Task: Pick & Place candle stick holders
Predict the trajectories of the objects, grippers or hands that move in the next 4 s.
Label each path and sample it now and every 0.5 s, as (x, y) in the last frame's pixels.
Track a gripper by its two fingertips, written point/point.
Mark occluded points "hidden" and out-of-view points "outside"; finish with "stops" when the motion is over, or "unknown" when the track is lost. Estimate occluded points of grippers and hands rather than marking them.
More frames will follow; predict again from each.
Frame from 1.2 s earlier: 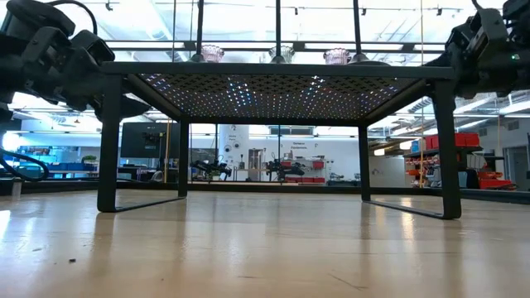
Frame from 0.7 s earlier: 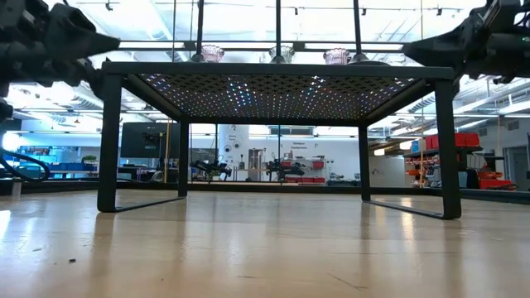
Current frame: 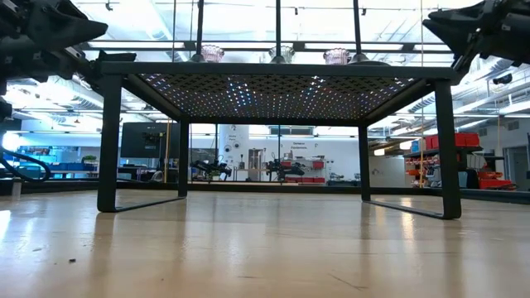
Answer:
robot's left gripper: (135, 57)/(107, 32) (135, 58)/(107, 32) (139, 62)/(116, 38) (135, 58)/(108, 32) (132, 56)/(103, 30) stops
robot's right gripper: (423, 19)/(421, 23) (423, 19)/(420, 24) (420, 25)/(418, 29) (412, 74)/(411, 76) stops

